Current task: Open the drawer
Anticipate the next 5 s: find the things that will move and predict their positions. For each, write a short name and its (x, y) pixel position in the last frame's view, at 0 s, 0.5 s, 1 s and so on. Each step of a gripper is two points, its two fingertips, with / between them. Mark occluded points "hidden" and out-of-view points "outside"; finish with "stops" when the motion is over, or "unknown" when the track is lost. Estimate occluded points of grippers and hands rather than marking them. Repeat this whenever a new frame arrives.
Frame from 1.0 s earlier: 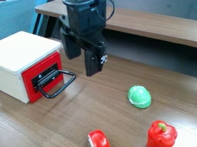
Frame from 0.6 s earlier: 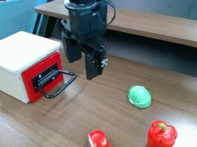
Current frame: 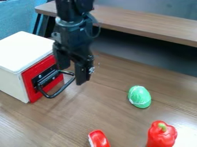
red-fronted wooden drawer with black handle: (28, 69) (28, 69) (28, 69) (28, 69) (28, 69) (30, 70) (38, 73) (46, 76) (50, 78) (53, 80) (57, 82)
black robot gripper: (65, 68)/(82, 83) (62, 72)/(79, 86) (59, 76)/(77, 89) (56, 80)/(74, 92) (54, 84)/(72, 95) (55, 88)/(73, 99) (68, 93)/(86, 104) (81, 98)/(100, 109) (84, 89)/(103, 101) (84, 77)/(104, 90) (85, 64)/(104, 79)

